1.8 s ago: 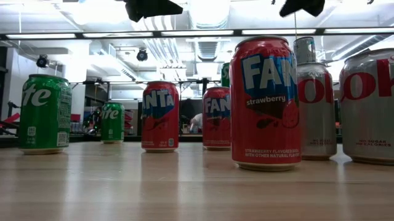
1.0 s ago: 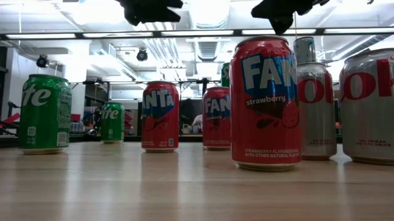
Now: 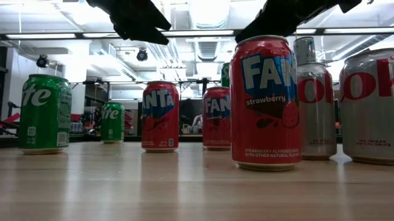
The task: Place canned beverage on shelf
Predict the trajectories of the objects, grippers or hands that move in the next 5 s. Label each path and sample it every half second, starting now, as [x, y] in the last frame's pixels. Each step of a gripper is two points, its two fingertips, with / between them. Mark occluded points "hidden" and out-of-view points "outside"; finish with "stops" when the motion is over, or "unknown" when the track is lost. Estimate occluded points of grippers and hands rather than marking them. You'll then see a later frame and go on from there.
red strawberry Fanta can: [160, 117] [160, 117] [160, 117] [160, 117] [160, 117] [160, 117] [160, 117] [163, 105] [170, 76] [177, 47] [195, 31]
robot's left gripper: [166, 43]/[167, 31] [161, 57]/[159, 50] [161, 68]/[159, 63] [166, 76]/[167, 74] [166, 78]/[167, 76] [166, 82]/[169, 79] [163, 87]/[167, 84] [172, 104]/[178, 104] [170, 103]/[177, 102] [173, 48]/[180, 39] [198, 18]/[208, 10]
robot's right gripper: [235, 39]/[235, 39] [233, 37]/[233, 37] [233, 37]/[233, 37] [233, 37]/[233, 37] [233, 37]/[233, 37] [233, 37]/[233, 37] [231, 32]/[231, 33] [230, 32]/[230, 32] [230, 29]/[230, 29] [228, 19]/[228, 20] [254, 12]/[254, 12]

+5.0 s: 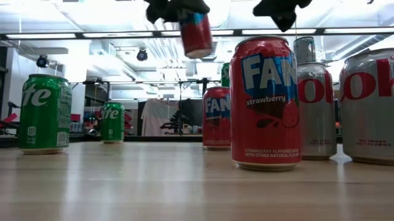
red strawberry Fanta can: [195, 31] [215, 28] [214, 26] [214, 23] [215, 20] [217, 20] [218, 20] [227, 25] [236, 33] hidden hidden
robot's left gripper: [198, 18]/[208, 10] [215, 16]/[227, 10] [213, 17]/[225, 9] [214, 11]/[226, 1] [214, 9]/outside [214, 9]/outside [211, 12]/outside outside outside [171, 7]/outside [171, 8]/outside
robot's right gripper: [254, 12]/[254, 12] [259, 25]/[259, 25] [237, 26]/[238, 34] [213, 22]/[220, 31] [199, 20]/[207, 29] [200, 19]/[208, 28] [200, 19]/[208, 28] [212, 26]/[220, 33] [229, 55]/[241, 61] [237, 63]/[252, 67] [244, 66]/[259, 70]

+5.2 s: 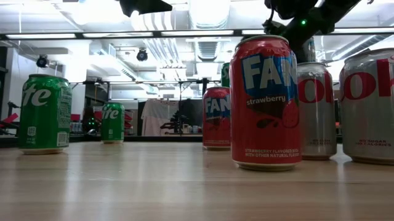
robot's left gripper: [171, 8]/outside [171, 8]/outside [171, 7]/outside [171, 7]/outside [171, 7]/outside [172, 7]/outside [178, 11]/outside [178, 11]/outside [178, 9]/outside [168, 7]/[169, 7] [150, 5]/[150, 5]
robot's right gripper: [248, 70]/[264, 73] [250, 74]/[267, 76] [252, 76]/[270, 78] [249, 71]/[267, 73] [247, 62]/[265, 63] [245, 28]/[260, 34] [236, 13]/[245, 23] [234, 13]/[242, 22] [242, 23]/[245, 25] [253, 44]/[253, 44] [253, 51]/[253, 51]

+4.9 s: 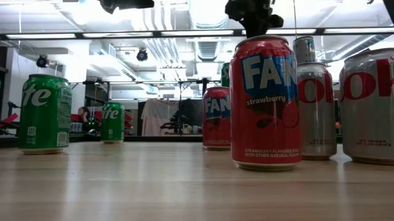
robot's right gripper: [253, 51]/[253, 51] [254, 51]/[254, 51] [255, 50]/[255, 50] [258, 48]/[258, 48] [269, 52]/[269, 52] [268, 53]/[268, 53] [269, 53]/[269, 53] [268, 57]/[268, 57] [258, 56]/[258, 56] [262, 59]/[262, 59] [264, 57]/[264, 57]

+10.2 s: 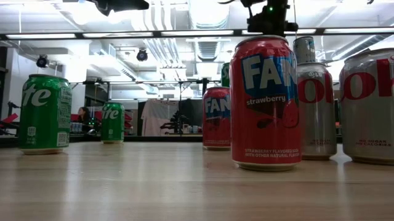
robot's left gripper: [148, 7]/[148, 7] [148, 6]/[148, 6] outside outside outside outside outside outside outside stops
robot's right gripper: [271, 57]/[271, 57] [266, 49]/[266, 49] [257, 12]/[257, 12] [268, 15]/[268, 15] [277, 29]/[277, 29] [266, 30]/[266, 30] [258, 47]/[258, 47] [258, 51]/[258, 51] [259, 52]/[259, 52] [267, 54]/[267, 54] [270, 57]/[270, 57]

